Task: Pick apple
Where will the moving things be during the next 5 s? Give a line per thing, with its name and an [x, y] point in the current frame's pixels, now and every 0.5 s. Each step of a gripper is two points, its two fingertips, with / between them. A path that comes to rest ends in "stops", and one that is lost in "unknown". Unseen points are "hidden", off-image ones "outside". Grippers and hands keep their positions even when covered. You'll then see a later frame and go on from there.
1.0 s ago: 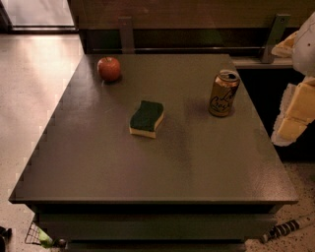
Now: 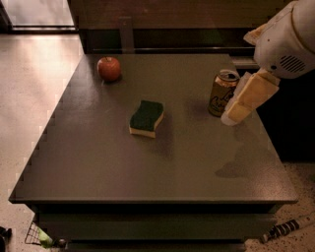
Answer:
robot gripper: [226, 121]/[246, 37] [180, 87]/[212, 15] [145, 71]/[185, 13] [131, 68]/[172, 24] [125, 69]/[163, 30] [110, 72]/[145, 39] [103, 76]/[136, 48] [97, 79]/[126, 56] [91, 80]/[115, 61] [92, 77]/[100, 65] [92, 77]/[98, 66]

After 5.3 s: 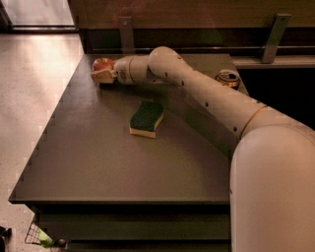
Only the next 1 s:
red apple: [104, 70] [102, 61] [99, 52]
robot gripper: [92, 76]/[97, 66] [90, 68]/[95, 57] [88, 60]/[93, 49]

